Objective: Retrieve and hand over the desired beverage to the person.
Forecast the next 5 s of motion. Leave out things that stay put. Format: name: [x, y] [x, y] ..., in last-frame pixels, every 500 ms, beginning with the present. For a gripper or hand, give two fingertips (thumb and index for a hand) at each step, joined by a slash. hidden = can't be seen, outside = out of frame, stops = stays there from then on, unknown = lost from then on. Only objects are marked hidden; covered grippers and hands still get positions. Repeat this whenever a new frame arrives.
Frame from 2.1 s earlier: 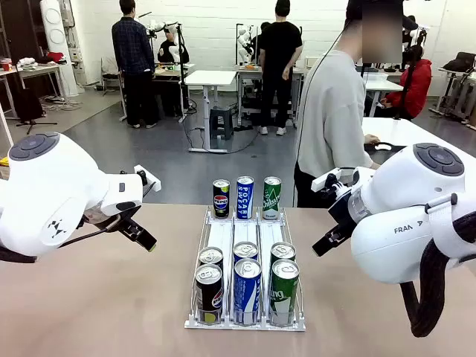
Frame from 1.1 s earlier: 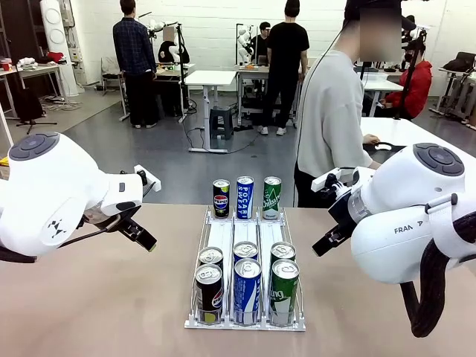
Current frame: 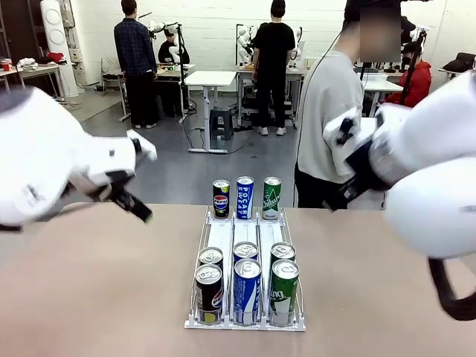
black tray: hidden [405, 162] [405, 162] [405, 162] [405, 159] [401, 145] [379, 141] [335, 140] [291, 138] [254, 138] [251, 141]
hand on the left: outside [431, 178]/[422, 182] [431, 178]/[422, 182] [422, 177]/[416, 182] [415, 172]/[410, 178] [406, 156]/[402, 162] [364, 147]/[360, 153] [309, 138]/[306, 145] [255, 129]/[251, 138] [210, 122]/[206, 132] [205, 123]/[200, 134]
hand on the right: outside [379, 141]/[374, 144] [379, 141]/[374, 144] [380, 142]/[375, 144] [380, 140]/[375, 142] [380, 126]/[375, 129] [378, 122]/[374, 127] [350, 125]/[349, 131] [323, 127]/[324, 135] [301, 130]/[304, 139] [306, 135]/[304, 144]
robot's left gripper: [150, 224]/[125, 207] [120, 140]/[92, 119] [120, 144]/[93, 123] [62, 111]/[57, 118] outside outside outside stops
robot's right gripper: [353, 191]/[325, 211] [418, 125]/[380, 154] [416, 126]/[378, 153] [452, 165]/[435, 159] outside outside stops

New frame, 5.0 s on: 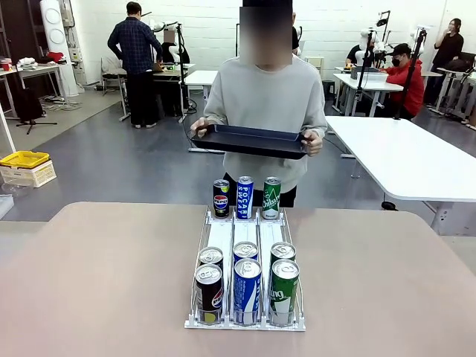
black tray: [251, 141] [248, 141] [241, 142] [237, 143] [240, 145] [247, 145] stops
green Chilsung cider can: [271, 198] [271, 198] [271, 198] [271, 198] [271, 198] [271, 198] [271, 198] [271, 198] [272, 195] [274, 165] [275, 133]
hand on the left: [205, 123]/[200, 134] [196, 126]/[195, 137] [187, 128]/[187, 138] [181, 130]/[183, 140] [185, 132]/[186, 142] [194, 135]/[192, 144] stops
hand on the right: [306, 135]/[304, 144] [303, 134]/[301, 143] [295, 132]/[293, 141] [291, 132]/[288, 141] [294, 133]/[291, 142] [298, 135]/[296, 144] [297, 146]/[307, 152] [263, 170]/[289, 179] [263, 175]/[285, 180] [264, 146]/[286, 151] [266, 112]/[289, 117]

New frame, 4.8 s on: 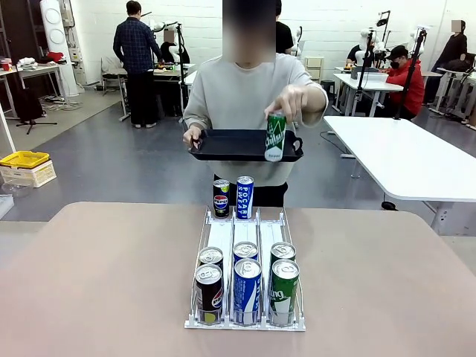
green Chilsung cider can: [275, 137] [276, 127] [276, 126] [271, 164] [271, 195] [270, 198] stops
hand on the right: [266, 116]/[289, 121] [266, 105]/[289, 111] [266, 104]/[290, 109] [263, 144]/[284, 150] [262, 176]/[283, 182] [259, 178]/[286, 186] [288, 140]/[301, 158] [286, 134]/[289, 150] outside outside outside
robot's right gripper: outside outside outside outside [401, 179]/[361, 179] [382, 194]/[338, 194] [384, 191]/[340, 191] [360, 217]/[313, 218] [320, 246]/[274, 244] [312, 262]/[268, 258] [306, 269]/[263, 265]

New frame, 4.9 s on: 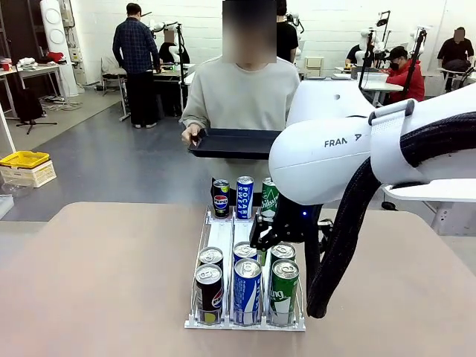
green Chilsung cider can: [283, 292] [283, 292] [283, 292] [283, 292] [283, 292] [284, 292] [284, 292] [285, 292] [292, 262] [305, 182] [303, 145]
green Chilsung cider can: [281, 273] [281, 273] [281, 273] [281, 273] [281, 273] [281, 273] [281, 273] [281, 273] [282, 279] [283, 292] [283, 292]
robot's right gripper: [306, 268]/[262, 264] [310, 273]/[266, 270] [315, 280]/[270, 277] [314, 279]/[269, 276] [310, 280]/[266, 278] [304, 282]/[270, 280] [291, 282]/[280, 282] [298, 282]/[272, 281] [304, 264]/[276, 265] [325, 161]/[290, 161] [320, 124]/[285, 122]

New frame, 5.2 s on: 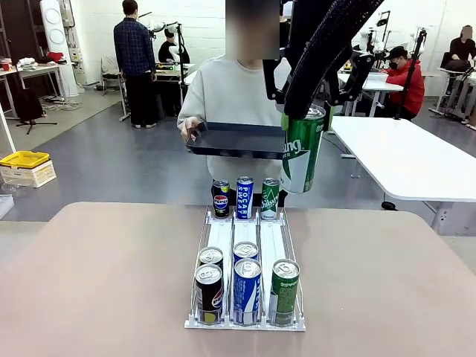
black tray: [249, 141] [253, 159] [252, 164] [251, 169] [248, 174] [245, 177] [245, 176] [249, 178] stops
green Chilsung cider can: [303, 149] [303, 149] [302, 147] [300, 145] [293, 131] [274, 121] [263, 129] [265, 133] [277, 143] [281, 150] [283, 157]
hand on the left: [187, 126]/[193, 135] [176, 147]/[187, 155] [173, 152]/[184, 160] [171, 156]/[180, 165] [166, 160]/[177, 170] [163, 163]/[173, 173] [161, 164]/[172, 174] [165, 165]/[175, 175] [168, 166]/[179, 175] [168, 165]/[179, 173] [168, 162]/[178, 171]
hand on the right: outside [327, 151]/[321, 160] [328, 150]/[321, 164] [329, 150]/[321, 168] [329, 150]/[321, 173] [325, 151]/[317, 176] [324, 150]/[316, 175] [328, 152]/[321, 178] stops
robot's right gripper: [322, 130]/[286, 129] [322, 130]/[287, 129] [322, 130]/[287, 129] [322, 130]/[287, 129] [311, 113]/[280, 112] [284, 106]/[262, 107] [273, 118]/[252, 119] [276, 118]/[255, 119] [289, 129]/[268, 130] [293, 136]/[273, 136] [295, 144]/[275, 145]

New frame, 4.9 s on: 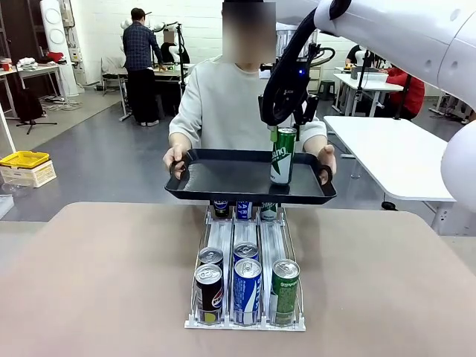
black tray: [251, 177] [250, 178] [249, 179] [248, 180] [249, 165] [249, 149] [247, 144] [243, 149] stops
green Chilsung cider can: [283, 156] [284, 160] [284, 163] [285, 167] [283, 150] [281, 134] [274, 131] [268, 137] stops
hand on the left: [168, 162]/[178, 171] [168, 163]/[178, 172] [168, 165]/[178, 173] [168, 166]/[178, 174] [171, 153]/[181, 160] [175, 140]/[184, 145] [187, 133]/[188, 141] [192, 139]/[188, 147] [191, 143]/[187, 151] stops
hand on the right: [331, 152]/[324, 178] [330, 155]/[322, 179] [328, 158]/[321, 180] [327, 161]/[320, 181] [324, 148]/[317, 165] [318, 135]/[315, 149] [303, 134]/[308, 144] [294, 142]/[300, 150] [287, 144]/[293, 151] [279, 141]/[286, 149] [272, 138]/[278, 146]
robot's right gripper: [295, 142]/[275, 143] [296, 147]/[276, 148] [303, 145]/[274, 147] [306, 144]/[273, 146] [318, 102]/[282, 101] [378, 98]/[338, 91] [414, 164]/[371, 158] [416, 168]/[373, 161] [416, 168]/[373, 161] [416, 168]/[373, 161] [442, 159]/[403, 154]

